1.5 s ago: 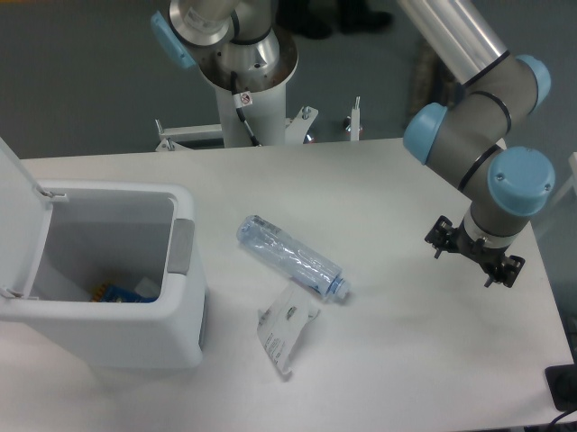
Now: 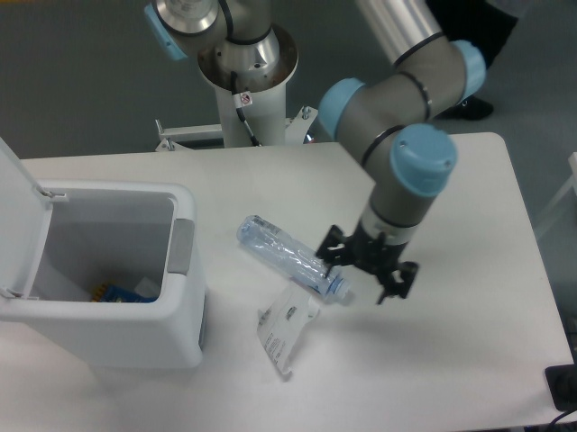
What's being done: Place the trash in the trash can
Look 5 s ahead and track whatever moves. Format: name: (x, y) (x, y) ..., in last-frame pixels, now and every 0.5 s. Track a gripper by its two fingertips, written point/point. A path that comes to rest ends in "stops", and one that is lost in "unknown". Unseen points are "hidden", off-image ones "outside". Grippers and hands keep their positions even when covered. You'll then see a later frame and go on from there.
white plastic wrapper: (286, 329) (286, 329) (285, 332) (285, 336) (286, 337) (247, 319) (162, 257) (138, 259) (133, 283) stops
gripper: (376, 298)/(327, 274) (333, 310)/(289, 286) (297, 308)/(296, 308) (301, 309)/(301, 309) (293, 305)/(293, 305) (249, 287)/(249, 287) (179, 226)/(179, 226) (148, 217)/(95, 170) (246, 237)/(185, 203) (344, 245)/(299, 254) (341, 254)/(304, 275)

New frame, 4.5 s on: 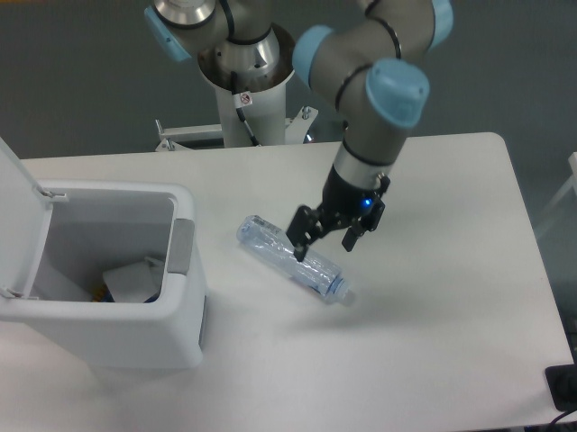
clear plastic bottle: (292, 258) (292, 258) (292, 258) (306, 260) (327, 282) (301, 290) (221, 258) (102, 230) (97, 259) (121, 289) (126, 296)
gripper: (344, 245)/(299, 254) (341, 254)/(304, 275) (331, 260)/(296, 282) (330, 276)/(312, 287) (353, 302)/(333, 310) (326, 340)/(297, 337) (252, 269)/(221, 241) (93, 242)/(64, 209) (114, 273)/(63, 210) (200, 318)/(144, 258) (319, 348)/(266, 303)

